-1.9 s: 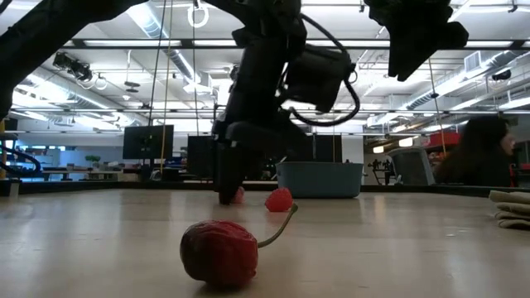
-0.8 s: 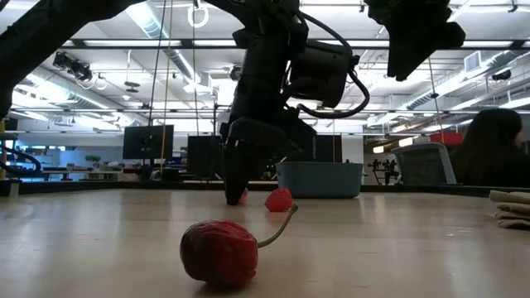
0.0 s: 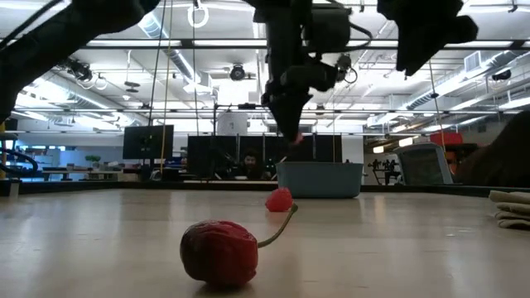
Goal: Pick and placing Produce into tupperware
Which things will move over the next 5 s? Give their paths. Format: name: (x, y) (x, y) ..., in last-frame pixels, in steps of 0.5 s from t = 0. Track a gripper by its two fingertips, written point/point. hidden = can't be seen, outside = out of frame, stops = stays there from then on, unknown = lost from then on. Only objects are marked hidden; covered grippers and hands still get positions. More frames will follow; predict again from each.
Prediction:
pale pink raspberry: (296, 138) (316, 132) hidden hidden hidden hidden hidden hidden hidden hidden hidden
bright red raspberry: (279, 200) (279, 200) (279, 200) (278, 200) (277, 200) (276, 200) (276, 201) (276, 201) (282, 200) (291, 199) (310, 133)
robot's left gripper: (290, 143)/(292, 143) (314, 138)/(317, 136) (286, 134)/(294, 127) (249, 70)/(252, 61) (210, 3)/outside outside stops
robot's right gripper: (399, 71)/(408, 76) (419, 67)/(426, 72) (408, 64)/(416, 70) (359, 46)/(357, 59) (305, 100)/(295, 119) (301, 196)/(289, 199) (280, 194)/(269, 194) (277, 188)/(264, 191) (273, 213)/(263, 212) (278, 203)/(275, 205) (301, 135)/(304, 135)

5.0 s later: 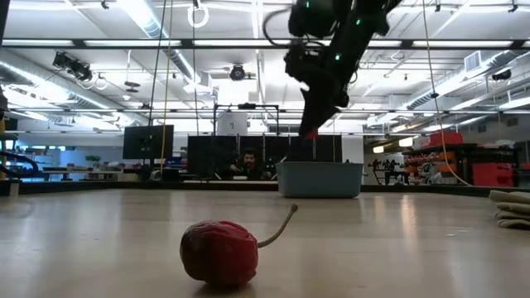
bright red raspberry: (310, 133) (321, 147) hidden hidden hidden hidden hidden hidden hidden hidden hidden
robot's left gripper: outside outside outside outside outside outside (239, 134)/(252, 98) (258, 193)/(280, 155) (281, 183)/(306, 148) (285, 205)/(314, 174) (278, 232)/(308, 203)
robot's right gripper: (301, 135)/(304, 135) (312, 149)/(318, 151) (313, 168)/(319, 169) (310, 163)/(320, 167) (313, 48)/(317, 67) outside outside outside outside stops

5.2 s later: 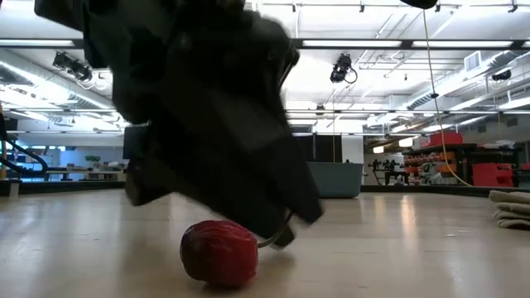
dark red cherry with stem: (220, 252) (213, 244) (294, 142) hidden hidden hidden hidden hidden hidden hidden hidden
robot's left gripper: (286, 235)/(313, 212) (303, 239)/(305, 237) (342, 112)/(343, 112) (312, 110)/(312, 110) (298, 135)/(299, 135) (296, 141)/(303, 136) outside outside outside outside outside
robot's right gripper: outside outside outside outside (384, 36)/(392, 45) (375, 61)/(384, 66) (443, 37)/(445, 48) outside (420, 20)/(422, 32) (441, 19)/(440, 34) (426, 15)/(421, 33)

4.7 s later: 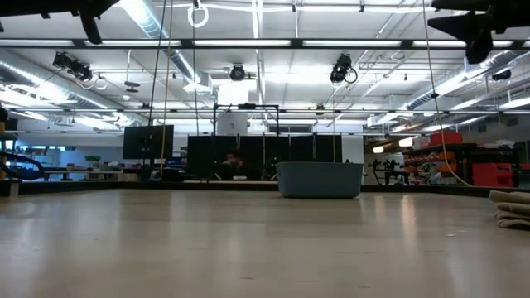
robot's left gripper: outside outside outside (138, 4)/(138, 4) (156, 38)/(156, 37) (156, 64)/(157, 61) (156, 64)/(157, 61) (143, 67)/(143, 63) (144, 54)/(142, 50) (144, 78)/(142, 76) (144, 77)/(142, 74)
robot's right gripper: (432, 6)/(428, 23) (424, 16)/(419, 35) (409, 48)/(410, 62) (407, 88)/(410, 100) (409, 101)/(414, 112) stops

